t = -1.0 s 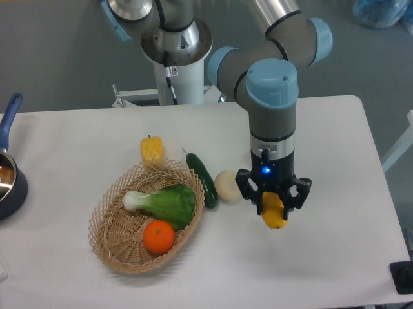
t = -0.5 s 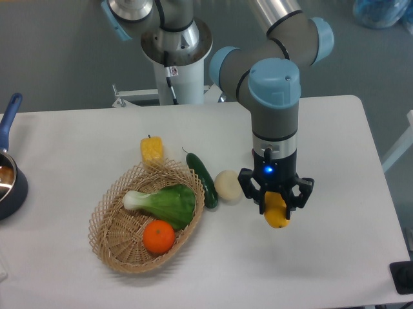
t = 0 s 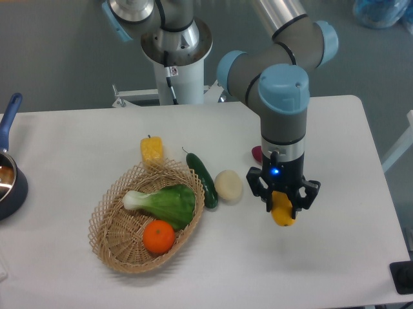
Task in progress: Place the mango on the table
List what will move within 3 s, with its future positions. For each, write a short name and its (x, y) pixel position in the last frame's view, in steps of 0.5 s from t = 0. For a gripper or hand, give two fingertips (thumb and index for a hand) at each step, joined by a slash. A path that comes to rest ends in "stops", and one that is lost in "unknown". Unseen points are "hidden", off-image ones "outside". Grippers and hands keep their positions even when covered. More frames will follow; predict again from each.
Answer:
yellow mango: (282, 208) (295, 212) (308, 224) (311, 232) stops
woven wicker basket: (146, 216) (146, 216) (146, 216) (144, 217) (140, 218) stops
green bok choy: (163, 205) (163, 205) (163, 205) (162, 207) (160, 210) stops
round orange: (159, 236) (159, 236) (159, 236) (154, 238) (149, 240) (144, 242) (144, 242)
human hand: outside outside (143, 308)/(149, 280) (129, 308)/(136, 276) (115, 308)/(122, 273) outside outside
gripper: (291, 215)/(271, 210) (307, 213)/(290, 205) (317, 231)/(300, 223) (321, 241)/(303, 233) (322, 242)/(300, 233) (335, 242)/(298, 227) (370, 209)/(325, 197)

